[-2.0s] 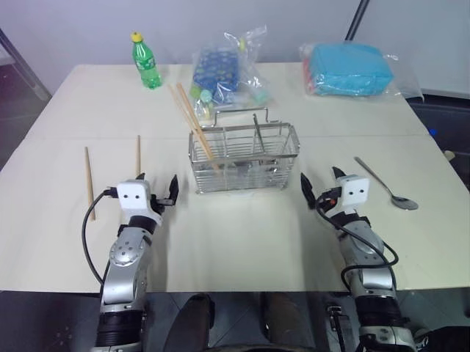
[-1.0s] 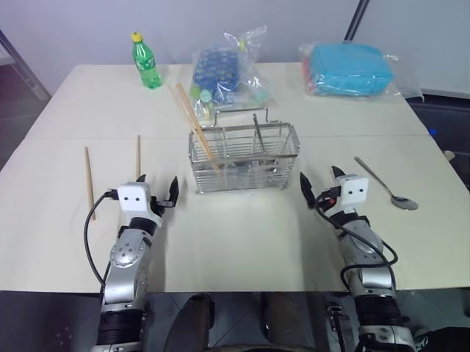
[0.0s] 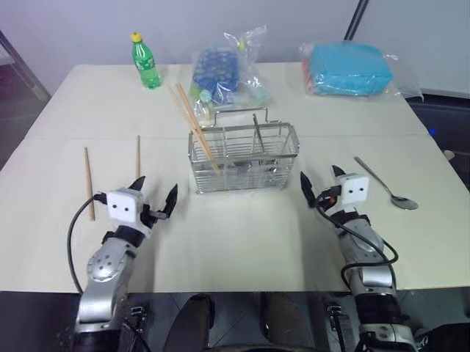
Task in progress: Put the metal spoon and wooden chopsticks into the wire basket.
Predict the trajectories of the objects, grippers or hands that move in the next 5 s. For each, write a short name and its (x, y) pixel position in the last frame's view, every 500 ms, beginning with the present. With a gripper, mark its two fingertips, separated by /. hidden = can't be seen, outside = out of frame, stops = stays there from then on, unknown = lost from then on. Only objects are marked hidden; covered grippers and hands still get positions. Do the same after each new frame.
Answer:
metal spoon: (389, 187) (389, 187) (389, 187) (389, 187) (389, 187) (389, 187) (389, 187) (389, 187) (386, 186) (381, 151) (371, 66)
left gripper: (145, 176)/(177, 183) (174, 194)/(195, 220) (198, 189)/(213, 224) (207, 183)/(221, 218) (205, 183)/(222, 215) (203, 178)/(221, 210) (199, 174)/(220, 205) (203, 179)/(222, 213) stops
right gripper: (301, 171)/(332, 165) (305, 172)/(337, 165) (321, 178)/(354, 169) (347, 185)/(373, 172) (359, 185)/(383, 172) (369, 175)/(393, 164) (362, 184)/(385, 174) (363, 185)/(386, 175) (376, 183)/(381, 180) (373, 147)/(378, 145) (366, 63)/(372, 62)

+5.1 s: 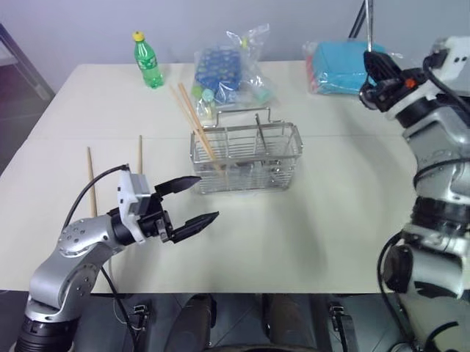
metal spoon: (369, 54) (314, 71) (274, 92) (265, 118) (263, 150) stops
left gripper: (202, 177)/(220, 212) (203, 177)/(221, 211) (205, 178)/(223, 211) (204, 178)/(225, 210) (199, 178)/(220, 209) (175, 188)/(198, 211) (154, 185)/(181, 199) (136, 176)/(167, 183) (117, 168)/(152, 168) (122, 172)/(155, 172) (127, 175)/(158, 175)
right gripper: (365, 52)/(372, 51) (310, 65)/(316, 64) (270, 91)/(276, 90) (256, 94)/(269, 94) (255, 97)/(282, 93) (287, 111)/(315, 92) (287, 161)/(310, 133) (280, 204)/(299, 169) (275, 234)/(291, 193) (274, 232)/(290, 192) (273, 230)/(290, 192)

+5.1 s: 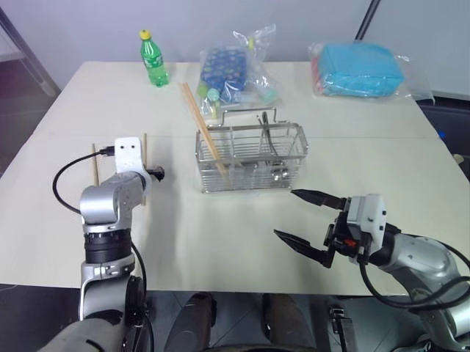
wooden chopstick: (139, 172) (139, 172) (129, 149) (111, 84) (136, 40) (193, 52) (214, 72) (224, 121) (228, 133) stops
left gripper: (128, 176)/(159, 176) (130, 178)/(151, 178) (127, 159)/(133, 159) (110, 94)/(116, 94) (134, 39)/(140, 39) (190, 55)/(197, 56) (211, 91)/(216, 93) (210, 101)/(224, 109) (163, 78)/(184, 80) (102, 61)/(130, 54) (69, 162)/(100, 159)
right gripper: (273, 230)/(290, 191) (276, 227)/(294, 189) (280, 224)/(297, 187) (284, 216)/(304, 182) (290, 205)/(313, 173) (290, 202)/(314, 169) (291, 199)/(315, 168) (290, 197)/(314, 166) (286, 209)/(307, 173) (281, 224)/(298, 183) (275, 234)/(287, 189)

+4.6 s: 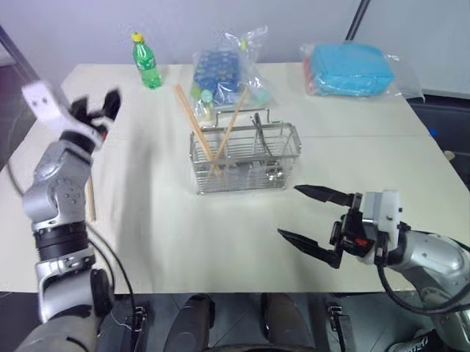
wooden chopstick: (90, 183) (90, 183) (90, 183) (90, 183) (90, 183) (90, 179) (101, 91) (145, 26) (205, 59) (214, 81) (223, 130)
left gripper: (86, 96)/(117, 89) (65, 178)/(95, 177) (68, 179)/(98, 179) (72, 180)/(101, 180) (79, 180)/(96, 180) (86, 178)/(92, 178) (98, 92)/(104, 91) (131, 0)/(137, 0) (203, 51)/(209, 54) (210, 98)/(215, 100) (203, 103)/(224, 116)
right gripper: (278, 230)/(294, 187) (274, 235)/(285, 190) (275, 230)/(287, 187) (276, 224)/(290, 184) (278, 221)/(293, 182) (280, 221)/(296, 182) (279, 230)/(294, 188) (279, 224)/(297, 185) (271, 216)/(290, 179) (271, 210)/(291, 174) (271, 208)/(292, 171)

